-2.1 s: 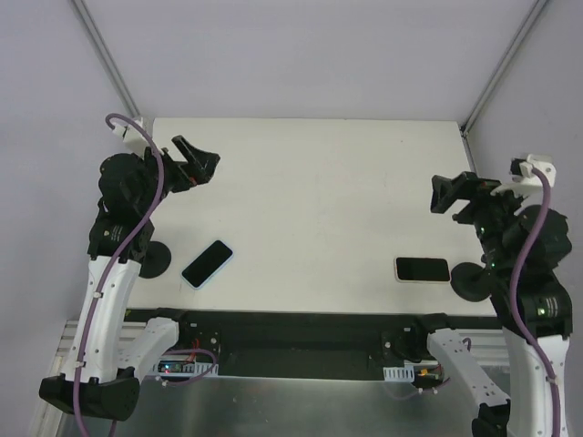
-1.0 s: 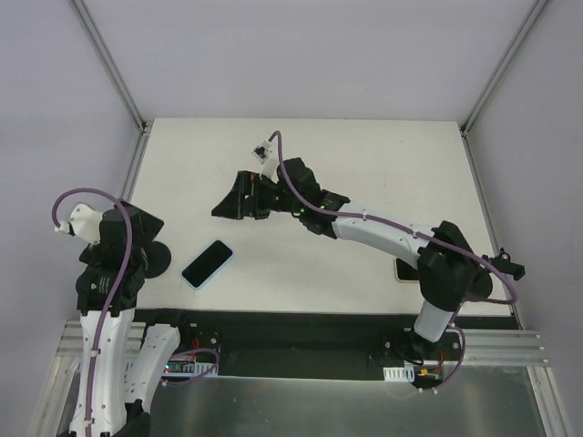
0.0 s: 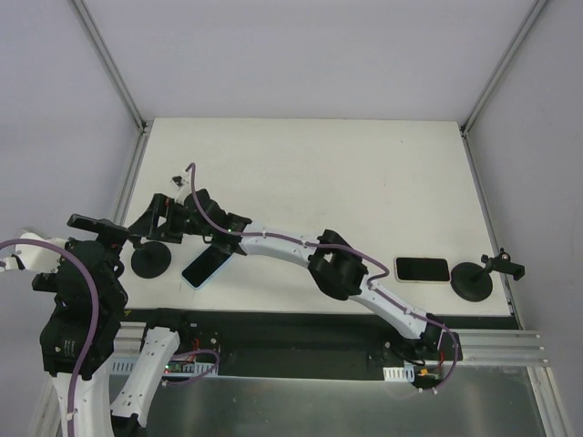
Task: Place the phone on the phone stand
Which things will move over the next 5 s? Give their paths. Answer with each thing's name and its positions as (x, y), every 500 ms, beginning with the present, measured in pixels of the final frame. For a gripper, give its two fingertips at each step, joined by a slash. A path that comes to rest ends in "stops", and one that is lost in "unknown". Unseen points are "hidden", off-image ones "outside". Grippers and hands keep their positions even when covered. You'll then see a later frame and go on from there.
phone in light blue case: (207, 264) (207, 264) (207, 264) (207, 264) (207, 264) (207, 264) (211, 265) (230, 267) (255, 270) stops
black phone stand with round base: (141, 250) (140, 250) (188, 229) (246, 207) (278, 202) (284, 199) stops
robot's left gripper: (80, 255)/(105, 218) (80, 252)/(105, 216) (90, 235)/(119, 204) (149, 212)/(183, 196) (179, 230)/(203, 208) (182, 230)/(196, 213) (189, 256)/(202, 237) (233, 269)/(245, 247) (226, 259)/(240, 235) (181, 226)/(204, 204) (176, 231)/(201, 210)
robot's right gripper: (128, 231)/(148, 236) (132, 228)/(138, 230) (158, 208)/(164, 211) (245, 181)/(251, 185) (278, 177)/(282, 183) (288, 169)/(297, 188) (305, 184)/(318, 195) (316, 220)/(340, 221) (264, 274)/(290, 259) (240, 285)/(263, 263) (251, 285)/(273, 263)

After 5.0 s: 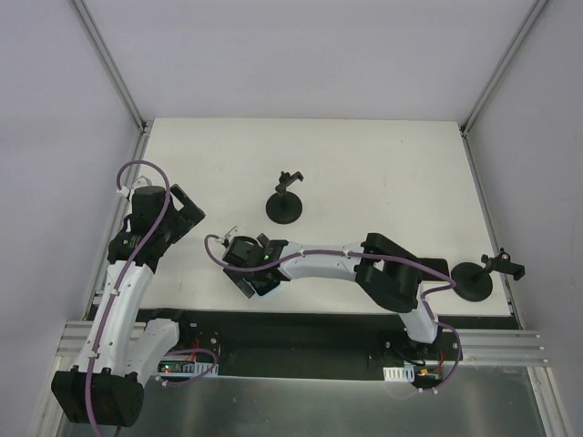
phone in light blue case: (259, 271) (261, 268) (269, 269) (278, 269) (287, 267) (292, 262) (296, 260) (308, 267) (315, 268) (306, 253) (272, 225)
robot's left gripper: (176, 232)/(201, 211) (185, 237)/(210, 216) (202, 254)/(221, 231) (252, 265)/(267, 246) (280, 257)/(290, 246) (292, 247)/(293, 246) (305, 245)/(306, 245) (313, 249)/(314, 259) (320, 251)/(320, 254) (324, 252)/(325, 253) (254, 195)/(255, 196)
robot's right gripper: (251, 285)/(273, 263) (252, 278)/(274, 260) (254, 277)/(272, 261) (281, 279)/(300, 264) (282, 274)/(302, 261) (284, 271)/(306, 256) (293, 284)/(303, 270) (297, 287)/(297, 285) (301, 285)/(301, 283) (300, 286)/(300, 278) (314, 234)/(338, 220)

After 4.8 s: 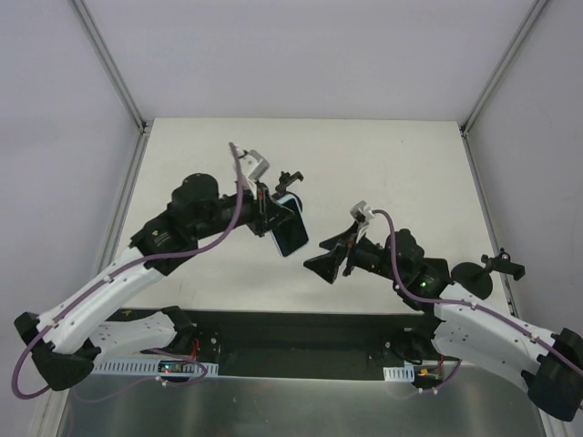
phone in light blue case: (289, 225) (239, 225) (236, 233) (236, 236) (256, 240) (298, 236) (307, 222) (309, 220) (307, 221) (300, 218) (294, 213)
black phone stand with round base: (284, 199) (284, 199) (284, 199) (284, 197) (284, 211) (280, 227) (281, 231) (281, 232) (280, 231) (278, 230) (279, 227)
robot's left gripper: (292, 210)/(294, 211) (237, 208)/(239, 209) (235, 219)/(237, 220) (235, 220)/(237, 221) (254, 226)/(255, 227) (310, 229)/(311, 231) (315, 213)/(315, 215) (315, 211)/(315, 213) (312, 211)/(312, 213) (307, 208)/(307, 210) (303, 206)/(303, 208)
robot's right gripper: (304, 261)/(320, 244) (316, 184)/(333, 173) (302, 181)/(310, 175) (298, 177)/(304, 173) (300, 181)/(300, 181) (300, 201)/(301, 200) stops

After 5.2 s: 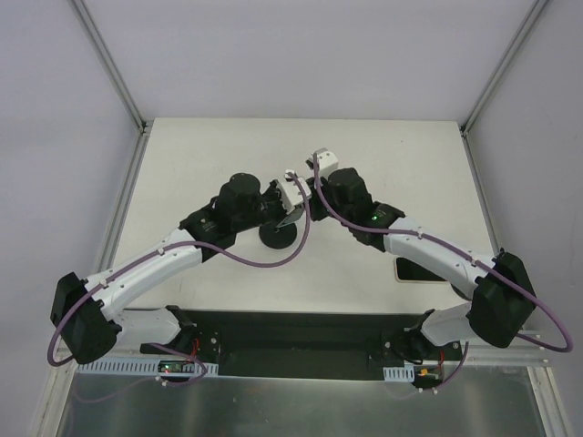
phone in light blue case: (291, 210) (293, 210) (286, 200) (271, 185) (262, 198) (263, 219) (275, 246) (276, 248) (274, 240) (235, 225) (180, 217)
black phone stand with round base: (281, 225) (289, 225) (282, 215) (265, 198) (257, 212) (262, 233) (279, 257) (281, 260) (279, 254) (239, 249) (182, 253)
robot's left gripper: (295, 200)/(296, 202) (295, 191)/(297, 193) (305, 195)/(307, 196) (276, 164)/(278, 165) (264, 177)/(266, 178) (273, 211)/(275, 213) (285, 242)/(285, 245) (287, 242)/(287, 245) (287, 238)/(287, 241) (248, 195)/(250, 197) (170, 202)/(173, 202)
robot's right gripper: (301, 201)/(302, 201) (309, 199)/(310, 199) (320, 208)/(321, 208) (298, 220)/(298, 220) (329, 218)/(340, 216) (292, 252)/(310, 228) (282, 259)/(289, 232) (278, 254)/(279, 245) (281, 262)/(292, 231) (306, 248)/(326, 221) (314, 246)/(337, 223)

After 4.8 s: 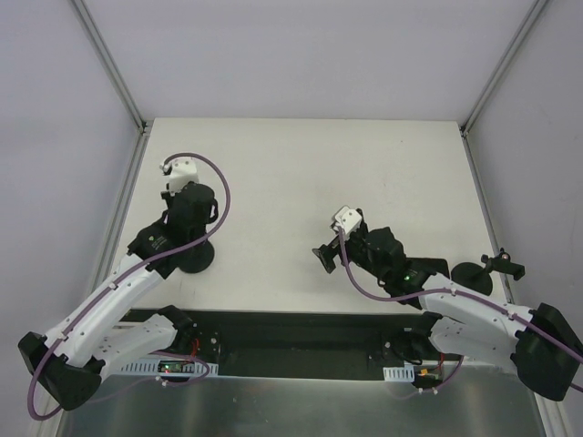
phone in light blue case: (189, 212) (160, 226) (165, 219) (203, 217) (235, 246) (254, 266) (253, 274) stops
black phone stand with round base: (193, 247) (161, 265) (164, 264) (202, 248) (236, 266) (261, 276) stops
robot's left gripper: (185, 197)/(188, 197) (136, 212)/(139, 211) (149, 208)/(151, 207) (205, 198)/(208, 199) (247, 240)/(248, 242) (267, 258)/(267, 260) (268, 244)/(264, 283) (257, 225)/(261, 270) (230, 166)/(261, 185) (211, 176)/(246, 191) (221, 179)/(254, 198)
robot's right gripper: (313, 249)/(336, 225) (314, 245)/(338, 222) (314, 244)/(339, 222) (315, 244)/(339, 221) (315, 244)/(339, 221) (317, 245)/(342, 222) (318, 244)/(343, 221) (317, 247)/(341, 225) (357, 188)/(394, 188) (510, 231)/(537, 267) (503, 253)/(513, 291)

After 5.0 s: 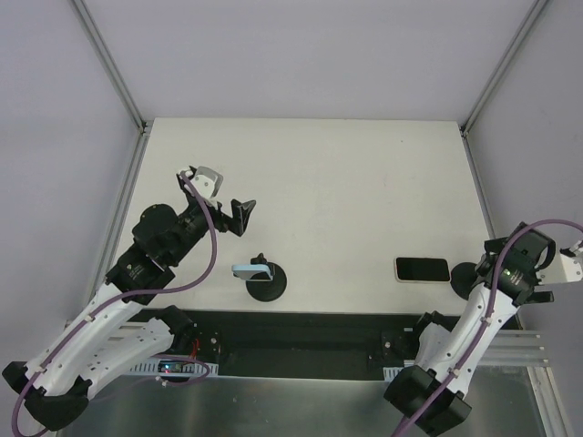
black phone stand with round base: (483, 276) (483, 276) (482, 275) (463, 228) (373, 209) (355, 222) (344, 223) (340, 222) stops
robot's right gripper: (501, 253)/(511, 291) (496, 247)/(494, 277) (496, 250)/(495, 268) (473, 192)/(482, 207) (363, 190)/(375, 199) (350, 200)/(361, 211) (340, 201)/(350, 212) (324, 190)/(347, 209) (325, 210)/(354, 213) (313, 214)/(342, 212) (417, 218)/(447, 240)

